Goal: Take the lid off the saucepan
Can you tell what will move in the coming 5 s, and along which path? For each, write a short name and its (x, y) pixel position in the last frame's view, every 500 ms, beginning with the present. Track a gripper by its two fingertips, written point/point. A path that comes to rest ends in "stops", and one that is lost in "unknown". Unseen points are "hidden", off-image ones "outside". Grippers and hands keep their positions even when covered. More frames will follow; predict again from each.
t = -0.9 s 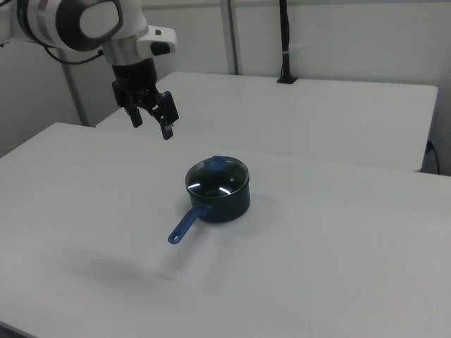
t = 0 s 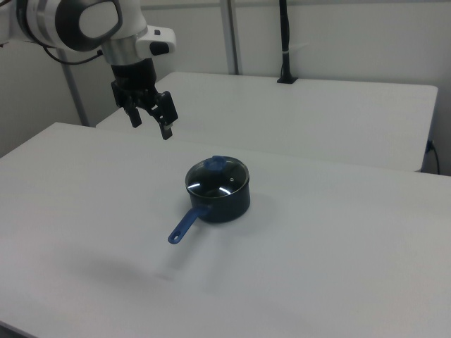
glass lid with blue knob: (217, 176) (217, 176) (217, 176) (217, 176) (217, 176) (216, 176) (216, 175) (217, 167) (225, 182) (241, 235) (247, 275)
gripper: (168, 137)/(140, 126) (169, 139)/(140, 129) (197, 149)/(165, 142) (231, 156)/(204, 147) (226, 170)/(207, 155) (228, 172)/(211, 158) (222, 175)/(210, 164) (222, 168)/(212, 159) (233, 165)/(219, 159) (257, 220)/(238, 214) (266, 273)/(245, 267)

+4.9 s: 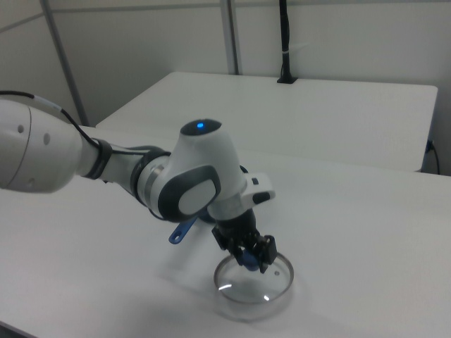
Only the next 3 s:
glass lid with blue knob: (254, 277) (221, 267) (188, 257) (193, 271) (195, 273) (197, 274) (199, 275)
gripper: (266, 269)/(246, 262) (247, 268)/(227, 262) (200, 251)/(180, 248) (204, 266)/(185, 266) (216, 261)/(183, 259) (217, 184)/(191, 177) (177, 138)/(154, 128)

